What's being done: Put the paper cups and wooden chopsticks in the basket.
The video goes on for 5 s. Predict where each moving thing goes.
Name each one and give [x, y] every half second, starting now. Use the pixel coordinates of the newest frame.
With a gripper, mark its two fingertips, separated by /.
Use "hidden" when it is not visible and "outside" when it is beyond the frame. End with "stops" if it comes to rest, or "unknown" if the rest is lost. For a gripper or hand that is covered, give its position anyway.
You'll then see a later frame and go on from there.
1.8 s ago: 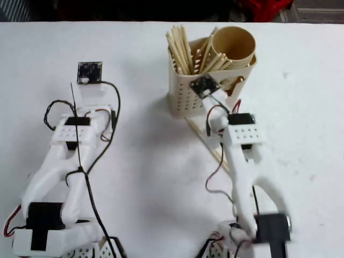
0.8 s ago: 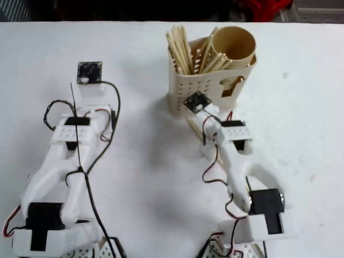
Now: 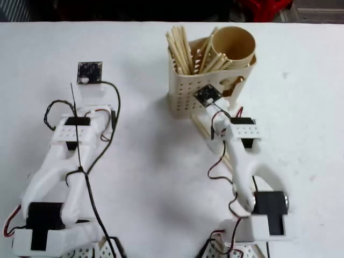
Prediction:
wooden chopstick: [220, 152] [225, 152] hidden [240, 30] [223, 44] [205, 58] [188, 72] [188, 72] [188, 69] [188, 66] [188, 66]
wooden chopstick: [218, 154] [218, 154] [218, 154] [218, 154] [218, 154] [218, 154] [218, 154] [218, 154] [218, 154] [220, 152] [221, 131]
right gripper: [212, 144]/[220, 138] [217, 141]/[220, 139] [227, 130]/[232, 126] [234, 43]/[239, 44] [228, 58]/[236, 57] [221, 74]/[232, 70] [215, 89]/[228, 83] [206, 135]/[218, 127] [205, 149]/[214, 141] [209, 142]/[214, 137] [211, 119]/[214, 117]

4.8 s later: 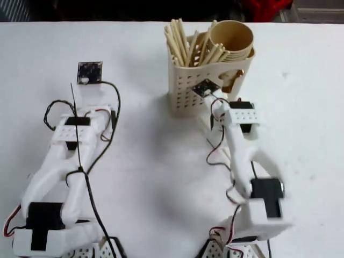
wooden chopstick: [188, 65] [188, 68] [188, 70] stops
wooden chopstick: [224, 150] [217, 103] [211, 55] [205, 21] [204, 40] [204, 60] [203, 75] stops
left gripper: [100, 114]/[95, 114] [100, 114]/[95, 114] [100, 114]/[95, 114] [99, 114]/[94, 114] [96, 114]/[90, 114] [92, 114]/[86, 114] [90, 118]/[84, 119] [95, 154]/[89, 155] [97, 172]/[91, 172] stops
right gripper: [212, 138]/[216, 135] [208, 92]/[212, 91] [205, 47]/[209, 47] [202, 19]/[208, 20] [207, 60]/[214, 60] [211, 100]/[220, 99] [219, 138]/[228, 136] [226, 165]/[235, 165] [226, 177]/[235, 177] stops

